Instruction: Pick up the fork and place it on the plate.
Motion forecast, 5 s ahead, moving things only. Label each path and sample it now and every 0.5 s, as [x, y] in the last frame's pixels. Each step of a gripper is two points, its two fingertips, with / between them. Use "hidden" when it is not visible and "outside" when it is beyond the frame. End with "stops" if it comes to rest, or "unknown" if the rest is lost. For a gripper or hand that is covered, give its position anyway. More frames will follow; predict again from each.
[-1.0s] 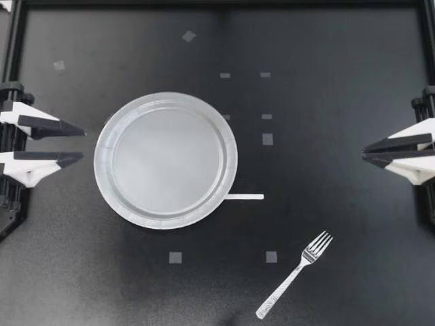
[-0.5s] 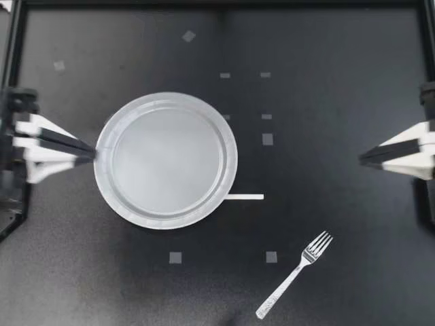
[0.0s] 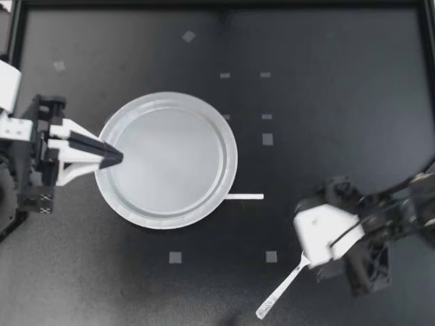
silver fork: [294, 274] [294, 274] [294, 274] [294, 274] [294, 274] [293, 273] [258, 249] [214, 220] [228, 153] [183, 155] [168, 158]
robot's left gripper: [119, 158]/[119, 159] [106, 161]/[106, 162] [105, 163]/[105, 165] [103, 162]/[103, 163] [98, 162]/[98, 164] [98, 163]/[98, 164] [98, 163]/[98, 165] [105, 144]/[105, 147] [130, 69]/[121, 106] [133, 67]/[127, 93] [127, 79]/[123, 103]
robot's right gripper: [313, 250]/[311, 245] [313, 280]/[301, 248] [304, 281]/[288, 252] [309, 288]/[293, 260] [302, 286]/[290, 265] [304, 281]/[296, 268] [274, 265]/[274, 264] [227, 226]/[227, 225] [230, 159]/[230, 159] [187, 156]/[187, 156] [155, 169]/[155, 169]

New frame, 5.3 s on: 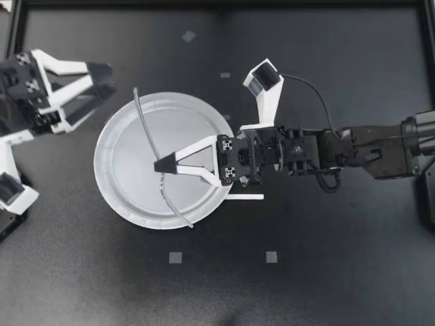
silver fork: [158, 160] [144, 159] [138, 164] [131, 174] [127, 180] [130, 184] [135, 166] [129, 147] [103, 173] [105, 184] [107, 195]
robot's left gripper: [105, 67]/[110, 90] [120, 87]/[120, 107] [115, 94]/[115, 110] [118, 109]/[117, 117] [116, 113]/[116, 115] [116, 118]/[116, 121] [115, 132]/[115, 138] [92, 183]/[93, 188] [60, 209]/[62, 213] [65, 221]/[67, 225] [64, 227]/[66, 231]
robot's right gripper: [164, 163]/[164, 163] [149, 161]/[149, 161] [141, 164]/[141, 165] [128, 176]/[129, 176] [129, 180]/[129, 180] [136, 168]/[138, 168] [180, 120]/[183, 117] [223, 143]/[227, 129] stops

